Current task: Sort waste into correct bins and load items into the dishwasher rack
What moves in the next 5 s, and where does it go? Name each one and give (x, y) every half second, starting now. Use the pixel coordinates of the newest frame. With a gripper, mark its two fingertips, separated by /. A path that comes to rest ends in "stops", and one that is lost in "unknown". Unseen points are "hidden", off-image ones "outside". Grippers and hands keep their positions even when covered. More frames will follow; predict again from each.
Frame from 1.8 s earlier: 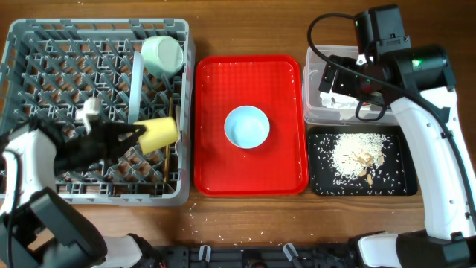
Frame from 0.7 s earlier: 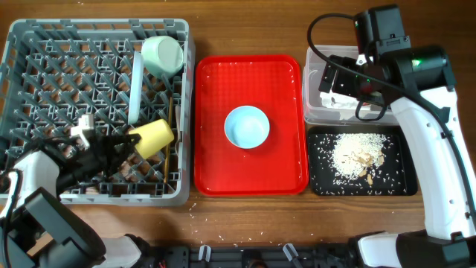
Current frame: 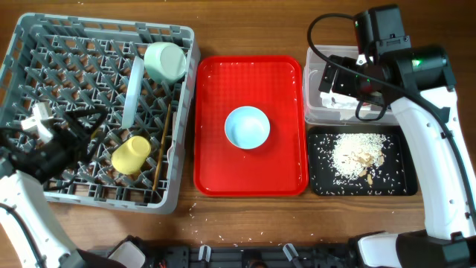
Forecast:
yellow cup: (131, 155) (132, 155) (132, 156) (132, 156) (123, 162) (119, 164) (119, 164) hidden hidden (132, 158) (136, 155)
robot's left gripper: (103, 133)/(107, 111) (137, 150)/(137, 150) (108, 155)/(108, 155) (146, 138)/(146, 138) (109, 148)/(111, 146) (160, 138)/(177, 132) (176, 125)/(177, 125) (177, 119)/(179, 119) (167, 108)/(179, 108) (174, 113)/(175, 113) (177, 106)/(178, 106)

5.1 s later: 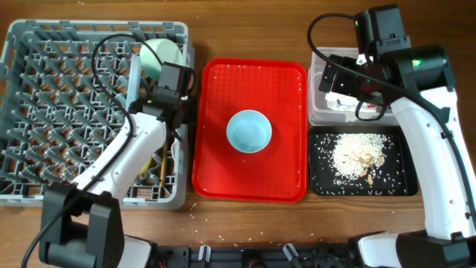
light blue bowl: (249, 131) (249, 131) (249, 131) (245, 129) (240, 127) (207, 122) (121, 108) (59, 93) (90, 79) (94, 88) (99, 97)
robot's left gripper: (182, 105)/(182, 105) (183, 94)/(200, 96) (228, 115)/(242, 117) (270, 136)/(276, 138) (259, 131)/(269, 135) (251, 142)/(251, 142) (168, 90)/(168, 90) (57, 77)/(57, 77) (98, 64)/(98, 64) (107, 71)/(107, 71) (74, 110)/(58, 84)

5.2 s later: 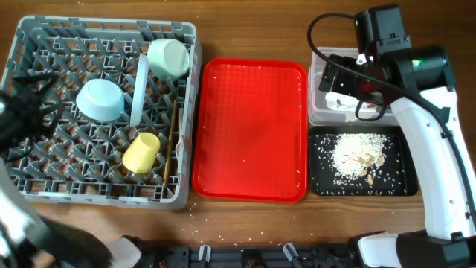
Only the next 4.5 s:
robot's left gripper: (63, 105)/(58, 76) (101, 88)/(136, 69) (100, 89)/(135, 69) (99, 89)/(135, 69) (100, 89)/(135, 69) (111, 120)/(152, 110) (122, 126)/(160, 137) (129, 141)/(168, 142) stops
robot's right gripper: (328, 79)/(371, 90) (328, 79)/(371, 90) (429, 42)/outside (365, 127)/(409, 127) (348, 134)/(386, 136) stops

